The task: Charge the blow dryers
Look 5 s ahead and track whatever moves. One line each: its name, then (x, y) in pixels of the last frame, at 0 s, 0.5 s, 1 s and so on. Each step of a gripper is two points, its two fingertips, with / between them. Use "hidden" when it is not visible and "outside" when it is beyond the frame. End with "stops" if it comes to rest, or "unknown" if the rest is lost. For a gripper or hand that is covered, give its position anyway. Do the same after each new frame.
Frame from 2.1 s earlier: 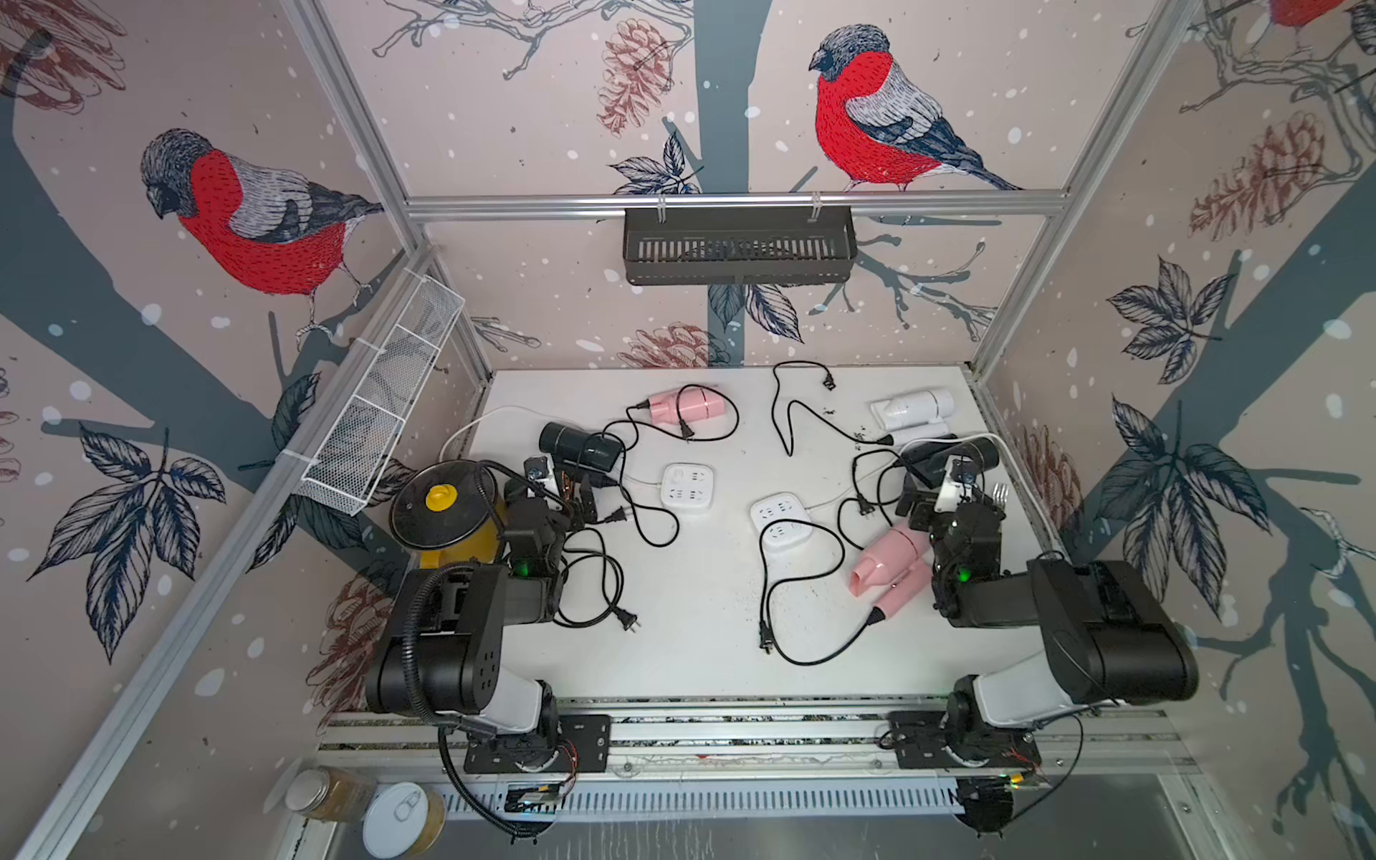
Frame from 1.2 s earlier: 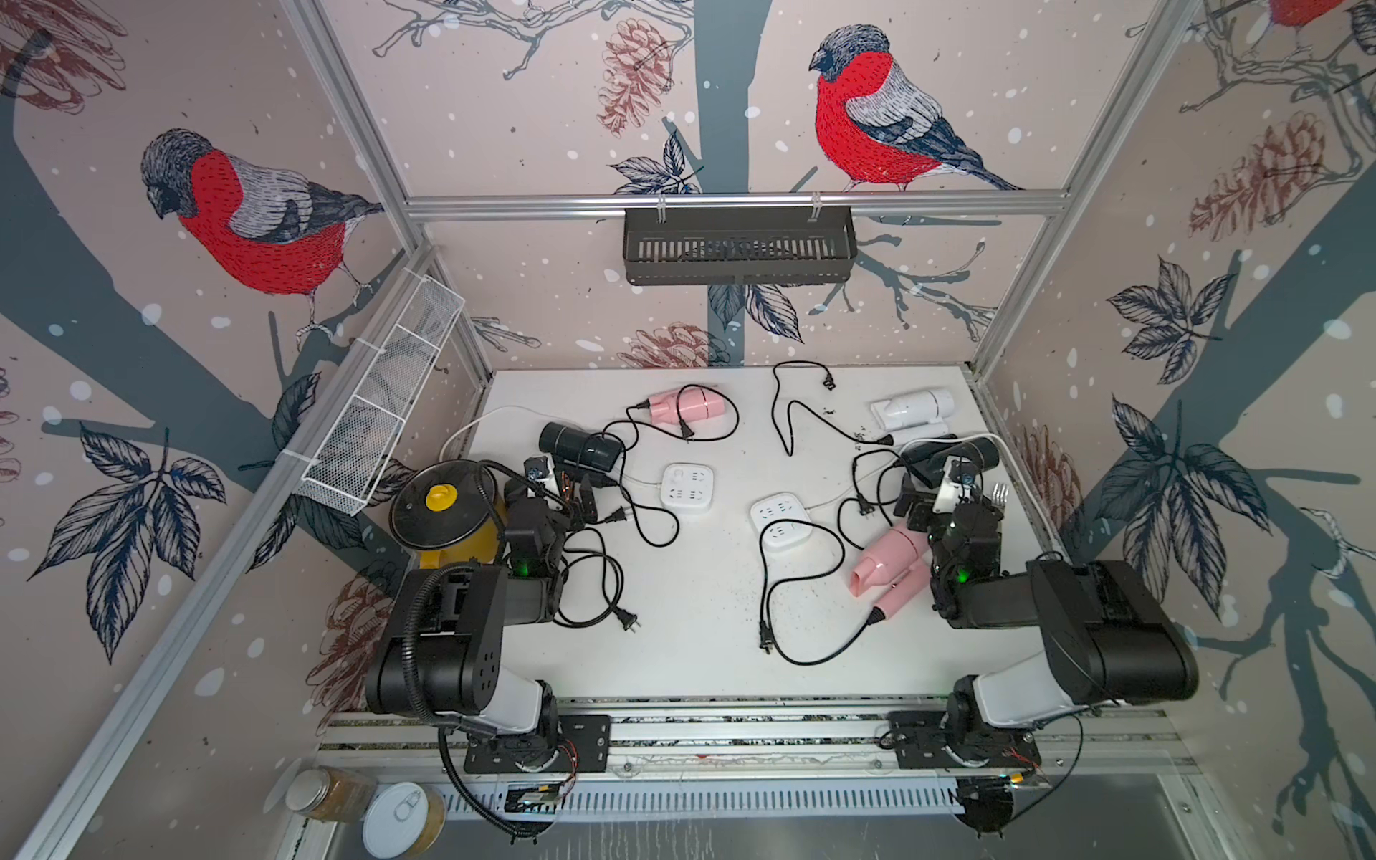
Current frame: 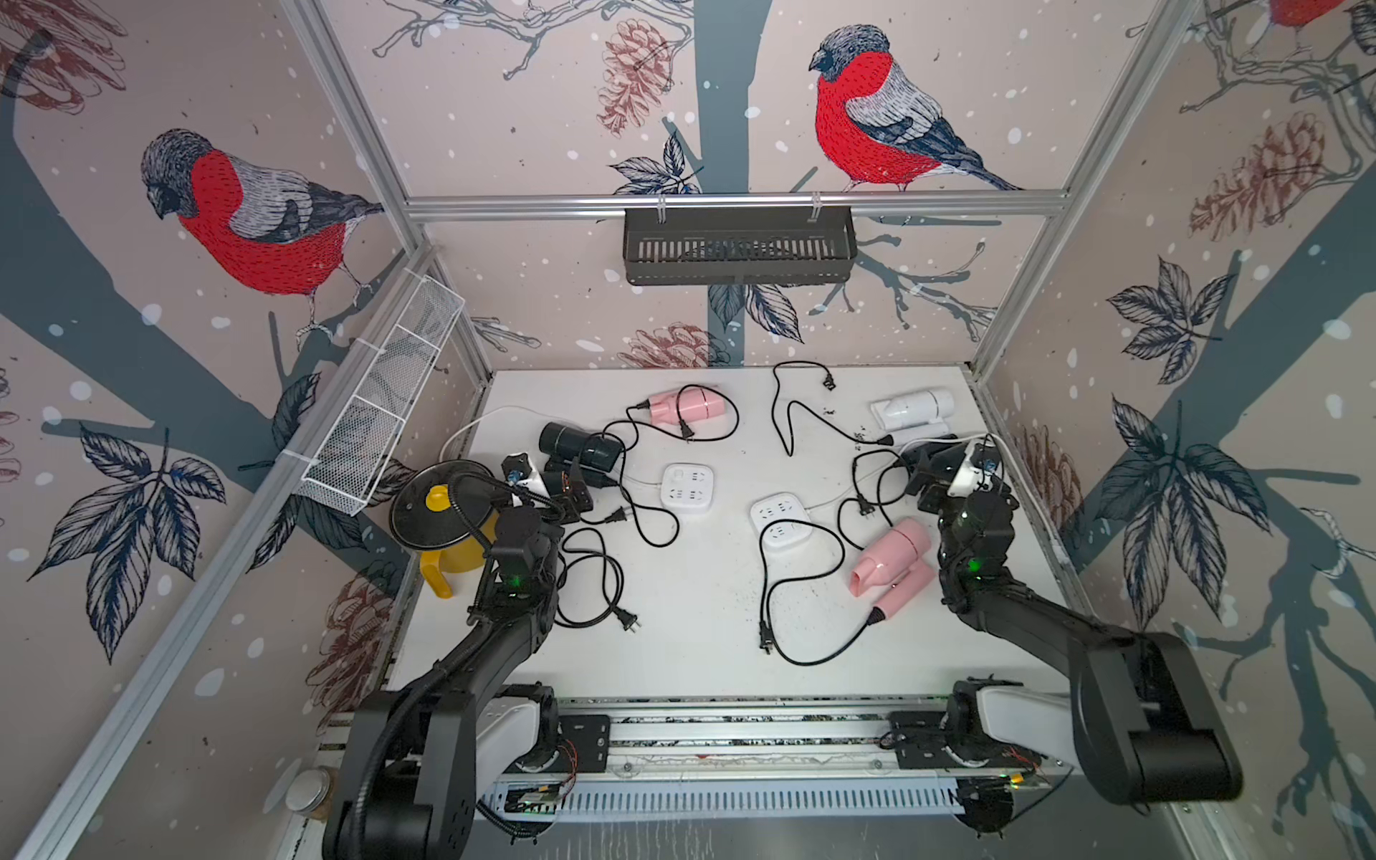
black plug of small pink blow dryer: (686, 430) (686, 430) (686, 430) (686, 430) (686, 430) (686, 430) (686, 430) (683, 427) (681, 446) (686, 481) (691, 486)
robot's left gripper: (520, 471)/(575, 461) (548, 444)/(599, 434) (581, 429)/(628, 423) (613, 410)/(652, 402) (654, 420)/(683, 413) (674, 422)/(697, 417) (677, 426)/(695, 422) (684, 417)/(691, 415) (679, 434)/(686, 432) (679, 485)/(687, 483) (685, 484)/(691, 482)
robot's right gripper: (923, 454)/(980, 467) (928, 406)/(985, 420) (907, 417)/(956, 432) (839, 440)/(879, 441) (795, 477)/(824, 472) (798, 485)/(827, 482) (804, 486)/(834, 484) (806, 490)/(835, 488) (781, 499)/(806, 492) (751, 521)/(772, 513) (744, 519)/(762, 513)

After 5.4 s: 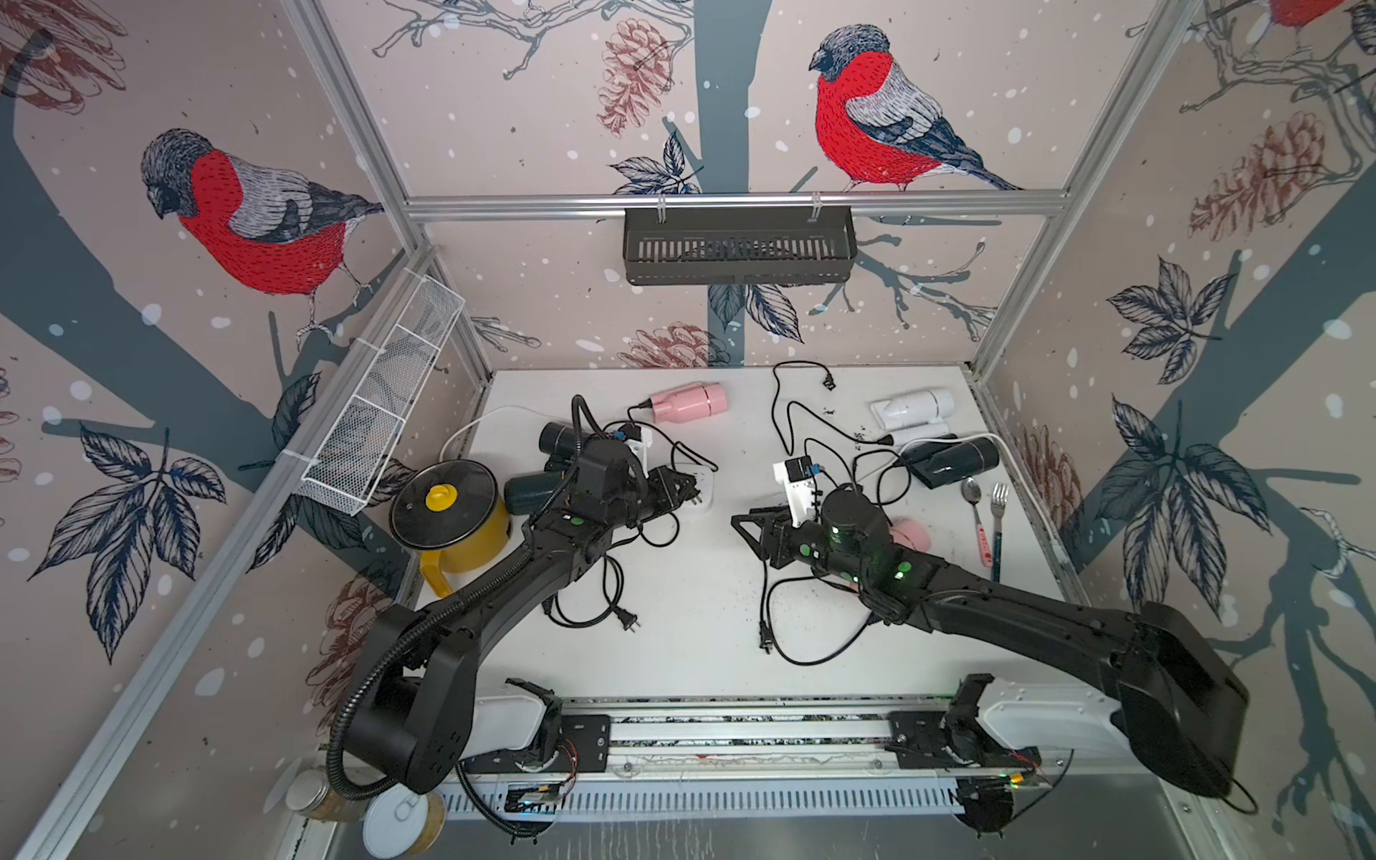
black plug of small pink blow dryer: (694, 490) (699, 489) (704, 488) (709, 486) (715, 470) (716, 474) (716, 483) (720, 492) (725, 497) stops
robot's left gripper: (688, 483)/(695, 480) (700, 486)/(705, 483) (706, 487)/(711, 483) (712, 485)/(717, 482) (710, 480)/(727, 469) (692, 468)/(715, 462) (698, 476)/(717, 481) (718, 485)/(728, 491) (729, 493)/(732, 497) stops
robot's right gripper: (732, 520)/(749, 514) (717, 517)/(731, 512) (706, 501)/(720, 497) (705, 498)/(714, 494) (718, 494)/(725, 492) (722, 501)/(728, 498) (722, 504)/(728, 501) (729, 507)/(732, 505) (729, 511)/(731, 509) (735, 511)/(740, 505) (738, 503)/(740, 500)

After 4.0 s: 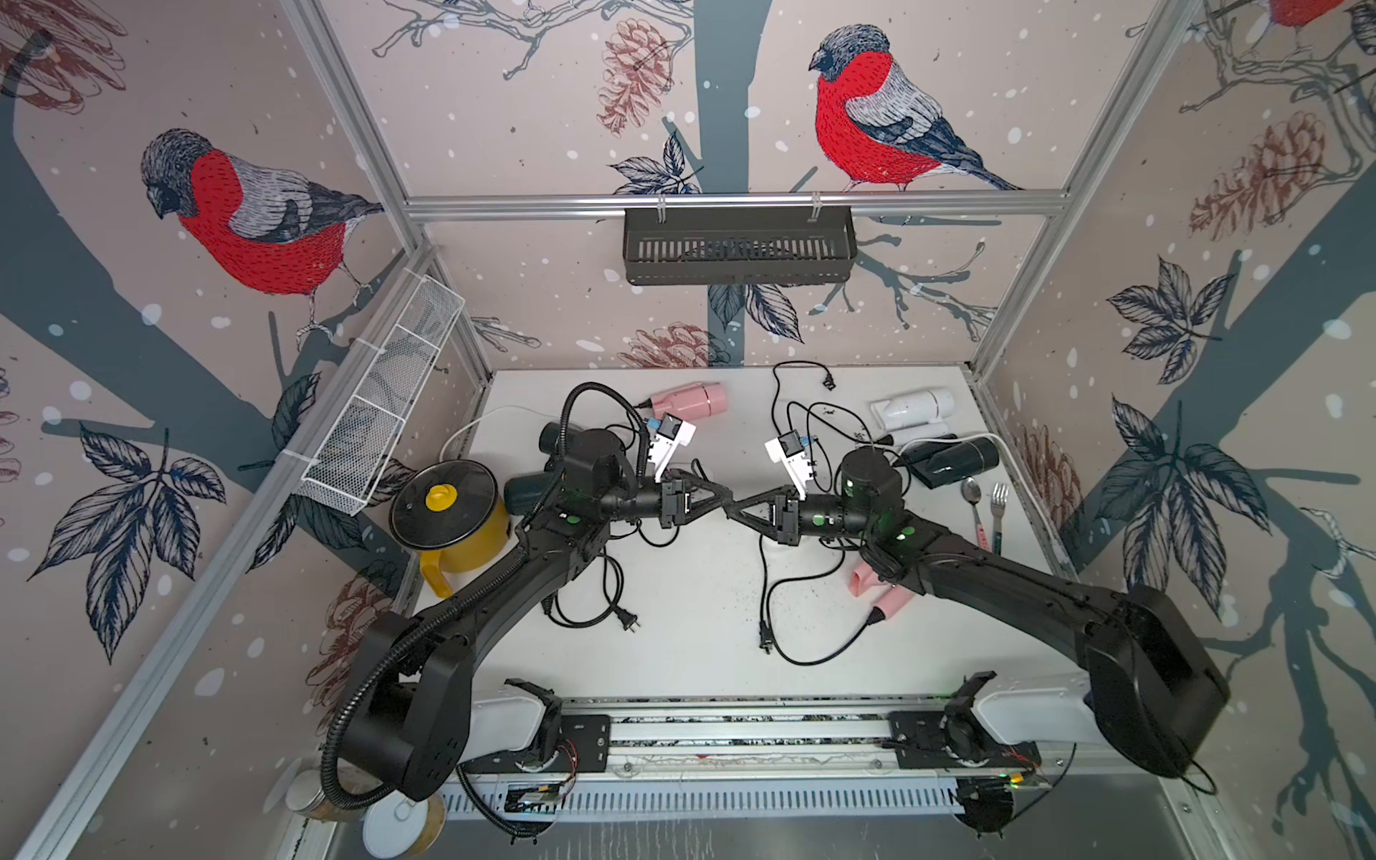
black plug of small pink blow dryer: (725, 497) (728, 498) (731, 499) (737, 501) (737, 503) (717, 468) (689, 440) (693, 467) (697, 484) stops
robot's left gripper: (729, 493)/(732, 497) (732, 494)/(734, 496) (732, 488)/(735, 491) (735, 488)/(739, 493) (739, 495)/(741, 497) (718, 460)/(723, 462) (686, 414)/(692, 415) (693, 444)/(700, 445) (696, 465)/(702, 466) stops
robot's right gripper: (729, 511)/(731, 509) (735, 511)/(740, 505) (738, 503)/(740, 500) (743, 500)/(745, 497) (744, 503)/(745, 500) (754, 503)/(775, 490) (782, 506)/(816, 494) (797, 502)/(836, 493) (801, 504)/(841, 498) stops

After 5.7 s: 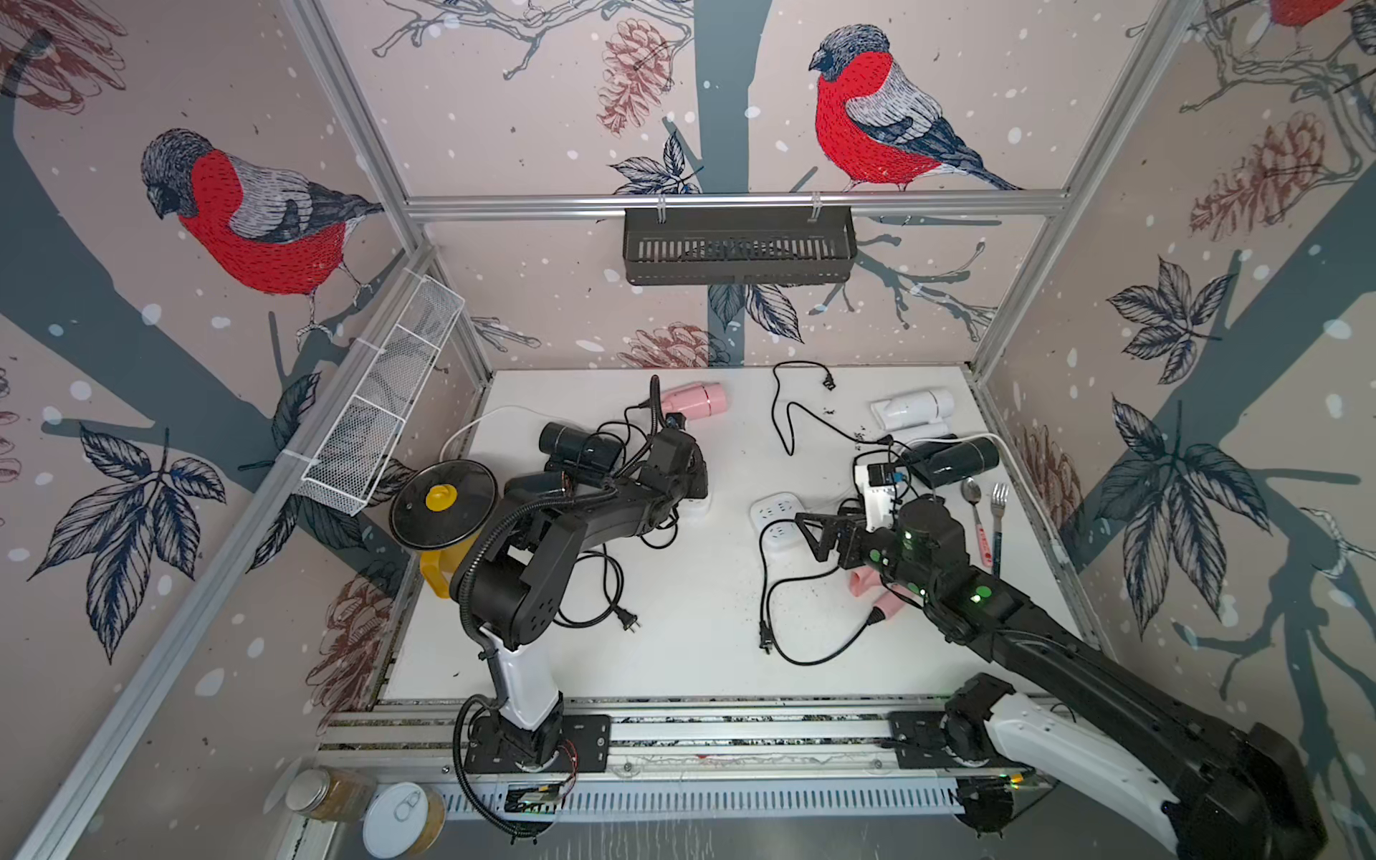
black plug of small pink blow dryer: (697, 484) (702, 485) (705, 484) (705, 479) (705, 477) (705, 478) (703, 476) (701, 471) (705, 458) (709, 444) (712, 436)
white square power strip: (684, 492) (689, 492) (692, 492) (692, 489) (692, 488) (692, 488) (692, 486) (692, 484) (697, 471) (702, 459) (705, 451)
robot's left gripper: (692, 469)/(698, 469) (697, 473)/(703, 473) (699, 471)/(705, 471) (701, 466)/(707, 466) (699, 466)/(705, 466) (698, 466)/(706, 467) (685, 453)/(720, 456) (670, 483)/(717, 486) (652, 518)/(686, 514) (659, 464)/(678, 461) (652, 475)/(679, 469)
robot's right gripper: (797, 517)/(837, 511) (797, 519)/(837, 514) (795, 521)/(834, 515) (794, 522)/(833, 517) (795, 524)/(835, 518) (797, 524)/(837, 520) (797, 524)/(838, 520) (781, 522)/(821, 513) (765, 524)/(806, 513) (774, 527)/(815, 517) (777, 528)/(819, 519)

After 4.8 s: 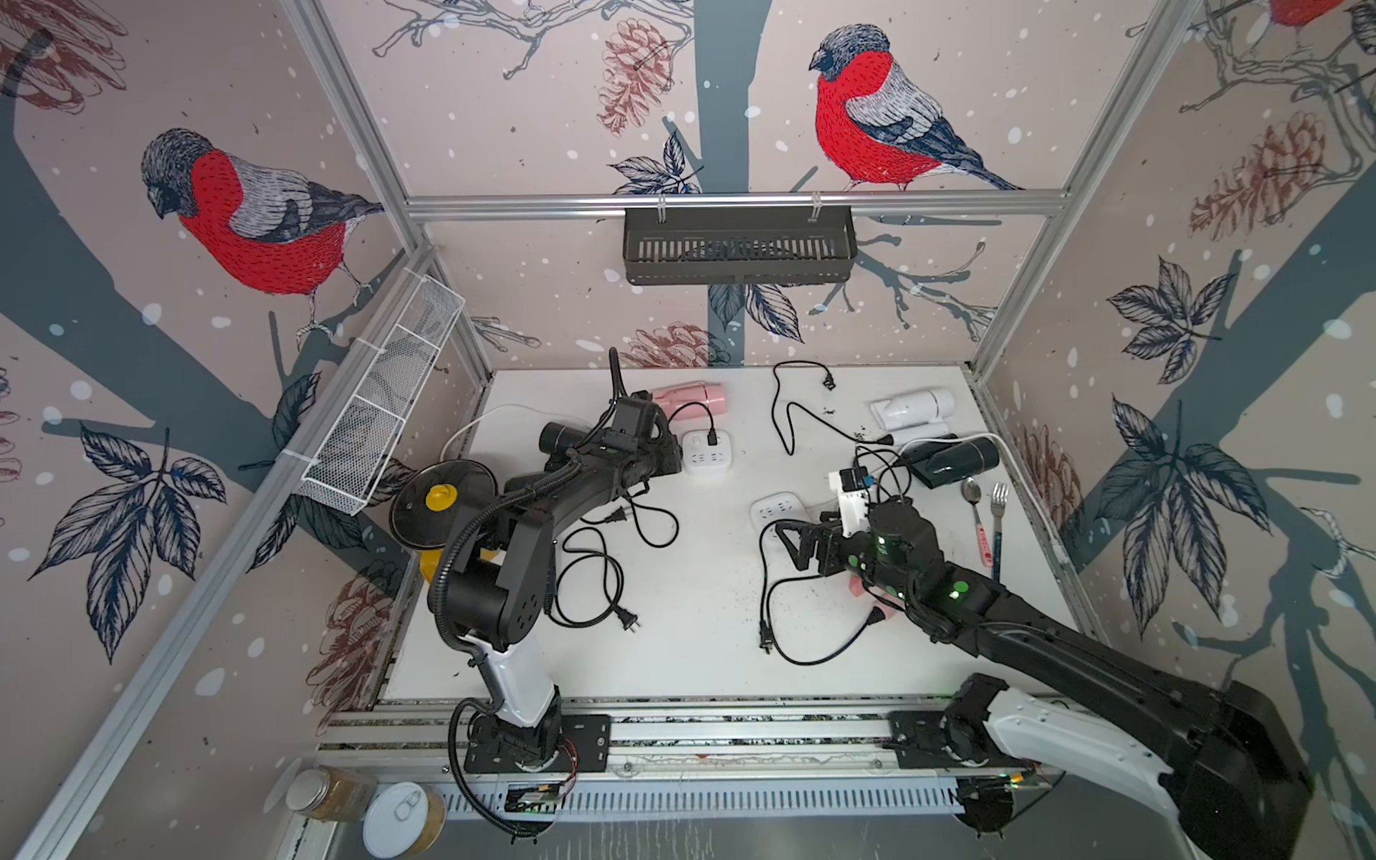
black plug of dark green blow dryer: (615, 516) hidden (615, 516) (615, 516) (614, 516) (618, 514) (644, 515) (662, 517) stops
robot's left gripper: (660, 455)/(681, 451) (630, 499)/(660, 491) (583, 540)/(607, 522) (567, 531)/(588, 510) (575, 531)/(595, 513) (578, 536)/(598, 518) (598, 537)/(617, 519) (622, 532)/(639, 512) (637, 522)/(649, 504) (656, 521)/(663, 510) (664, 518)/(669, 508)
robot's right gripper: (777, 527)/(819, 517) (769, 532)/(809, 522) (713, 535)/(738, 524) (626, 517)/(646, 511) (615, 512)/(629, 508) (619, 508)/(625, 507) (652, 509)/(654, 509) (674, 514)/(675, 514) stops

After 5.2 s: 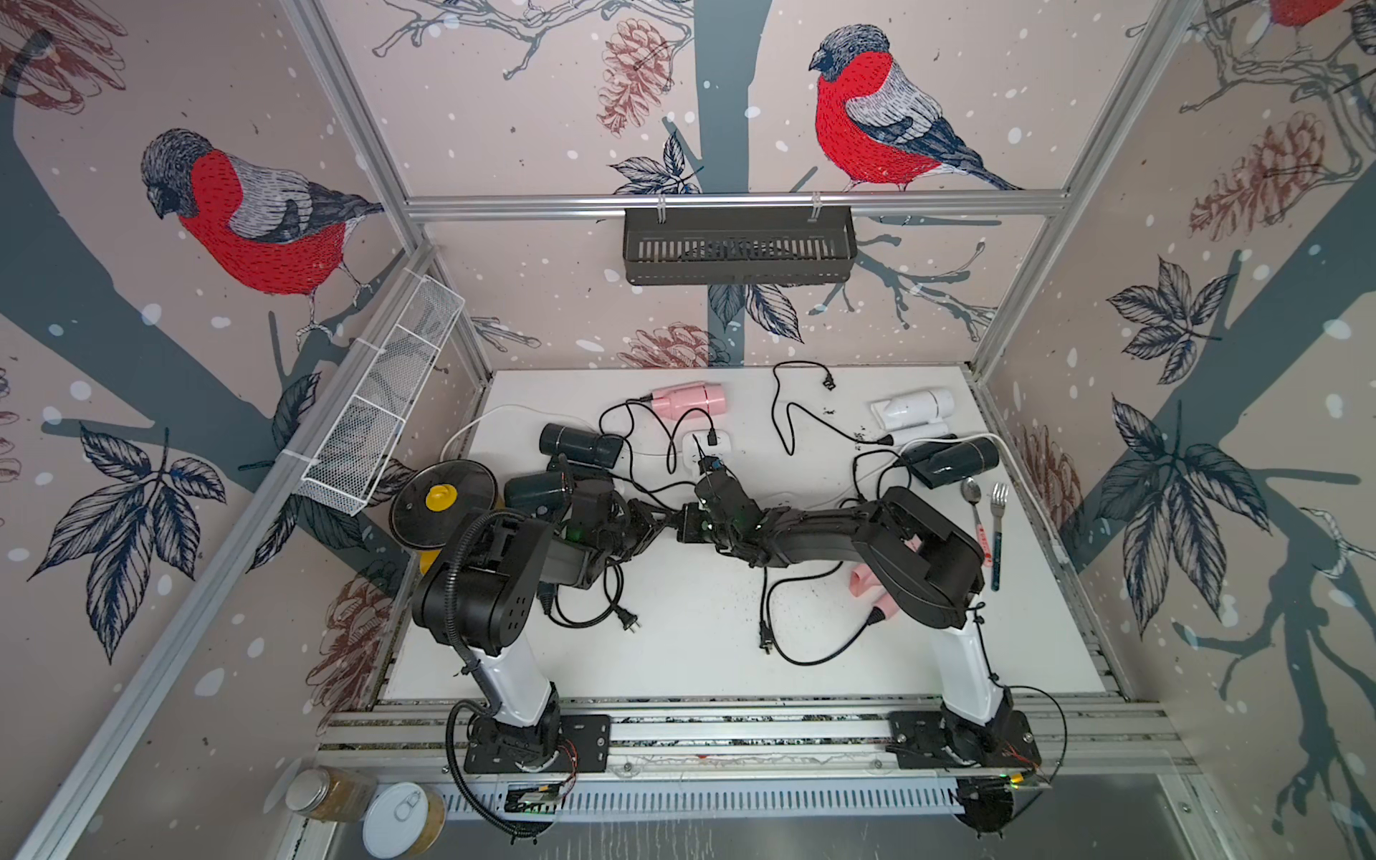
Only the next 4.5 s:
black plug of small pink blow dryer: (712, 436) (712, 436) (712, 436) (712, 436) (711, 438) (711, 445) (715, 459) (719, 474) stops
white square power strip: (705, 451) (705, 451) (705, 451) (705, 451) (706, 453) (708, 460) (711, 475) (713, 489) stops
robot's right gripper: (674, 519)/(676, 519) (674, 519)/(684, 519) (712, 475)/(730, 476) (711, 438)/(730, 439) (705, 423)/(719, 422) (719, 444)/(725, 444) (722, 468)/(728, 468) (703, 482)/(723, 484) (746, 478)/(764, 479) (732, 467)/(742, 468)

